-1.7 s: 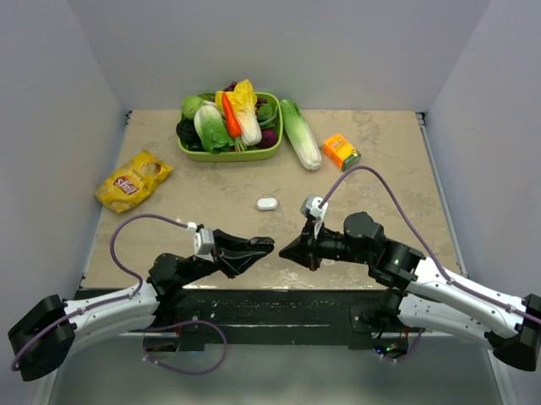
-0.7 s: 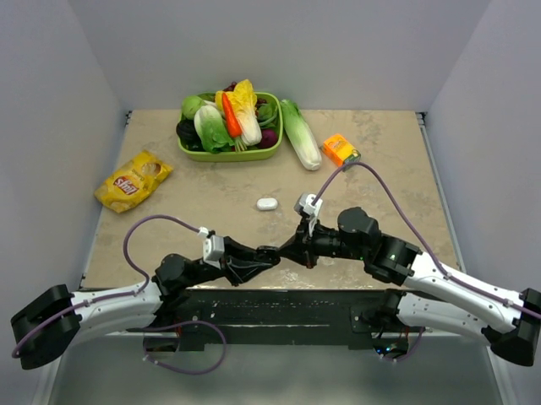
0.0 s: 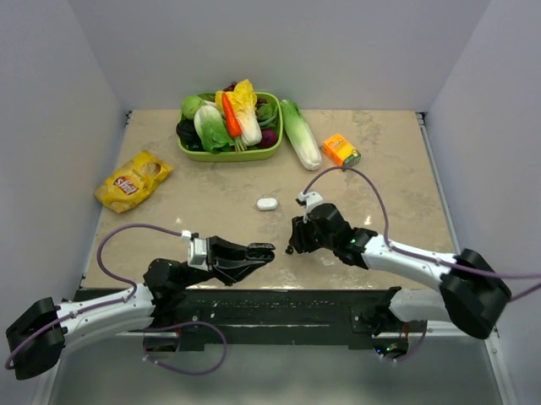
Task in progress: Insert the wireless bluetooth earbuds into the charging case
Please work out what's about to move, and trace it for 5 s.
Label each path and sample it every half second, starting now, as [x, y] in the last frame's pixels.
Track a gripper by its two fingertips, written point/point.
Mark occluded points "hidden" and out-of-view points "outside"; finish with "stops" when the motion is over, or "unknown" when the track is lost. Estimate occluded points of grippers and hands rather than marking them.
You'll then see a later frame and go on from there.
black earbud: [289, 251] [289, 251] [289, 251] [289, 251] hidden hidden [305, 233] hidden [305, 229] [301, 227] [298, 225]
robot's right gripper: [289, 241]/[298, 238] [287, 241]/[291, 239] [290, 241]/[298, 238] [291, 246]/[299, 244] [280, 246]/[288, 244] [286, 246]/[287, 246] [306, 228]/[307, 228] [299, 229]/[307, 232] [316, 229]/[316, 229] [307, 231]/[307, 231] [295, 232]/[295, 232]

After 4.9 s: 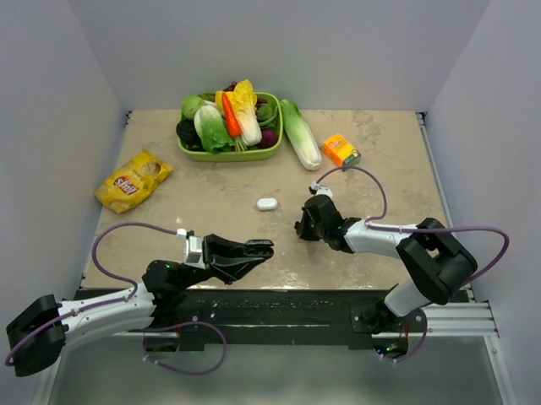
black earbud: [298, 225] [298, 225] [298, 226] [299, 230] [300, 233] [301, 242] [302, 245] [302, 245] [299, 243] hidden hidden
robot's right gripper: [297, 231]/[297, 231] [291, 225]/[292, 225] [308, 215]/[308, 215] [301, 214]/[301, 214] [300, 225]/[300, 225] [301, 238]/[304, 238] [314, 237]/[314, 237] [307, 256]/[307, 256] [303, 248]/[303, 248] [298, 245]/[298, 245] [287, 242]/[297, 237]

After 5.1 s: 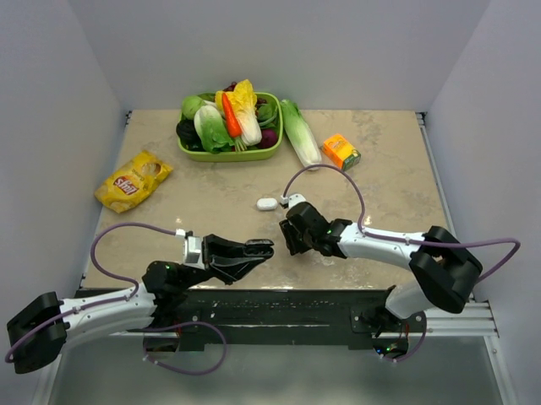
robot's right gripper: [288, 245]/[298, 240] [290, 249]/[300, 244] [292, 245]/[302, 240] [291, 239]/[302, 234] [302, 238]/[302, 238] [300, 240]/[300, 240] [296, 228]/[296, 228] [292, 222]/[300, 220] stops

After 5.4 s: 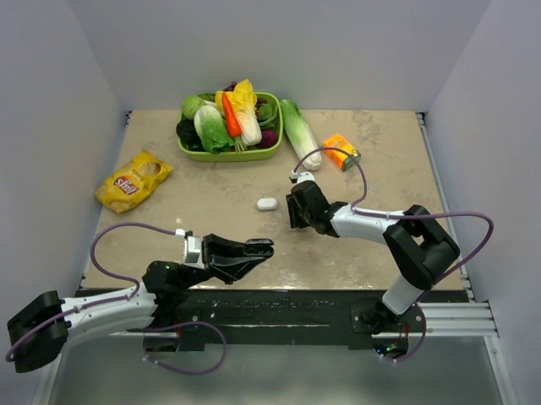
black charging case: [259, 247] [259, 247] [259, 247] [254, 240] [263, 246] [273, 261] [276, 265] [276, 264] [275, 262] [275, 258] [274, 256]
black earbud: hidden hidden hidden [288, 239] [289, 251] [286, 263] hidden hidden hidden hidden hidden
robot's left gripper: [263, 247]/[265, 256] [263, 247]/[264, 256] [263, 247]/[265, 256] [255, 240]/[258, 249] [263, 243]/[266, 251] [278, 265]/[278, 273] [279, 268]/[278, 277] [281, 266]/[279, 276] [280, 263]/[279, 272] [279, 259]/[278, 269] [278, 257]/[278, 267]
robot's right gripper: [292, 218]/[301, 216] [300, 215]/[307, 213] [306, 214]/[306, 214] [287, 225]/[287, 225] [296, 248]/[296, 247] [288, 265]/[288, 264] [286, 267]/[286, 267] [285, 268]/[285, 267] [284, 264]/[284, 264] [283, 265]/[285, 258] [284, 262]/[286, 257]

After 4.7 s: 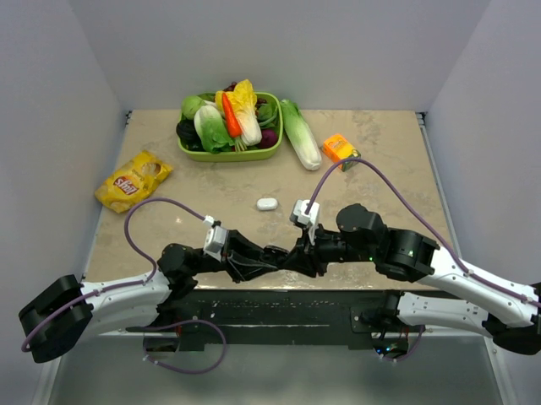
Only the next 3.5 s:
black charging case: [275, 256] [274, 256] [273, 257] [274, 254] [273, 245] [273, 226] [266, 226] [262, 226]
robot's left gripper: [279, 258]/[278, 267] [278, 256]/[277, 266] [276, 257]/[276, 266] [278, 257]/[277, 267] [276, 245]/[278, 253] [271, 225]/[276, 227] [261, 225]/[270, 227] [224, 223]/[249, 219]
robot's right gripper: [284, 264]/[286, 257] [285, 264]/[288, 254] [288, 228]/[290, 225] [275, 244]/[278, 240] [296, 231]/[303, 225] [297, 234]/[306, 229] stops

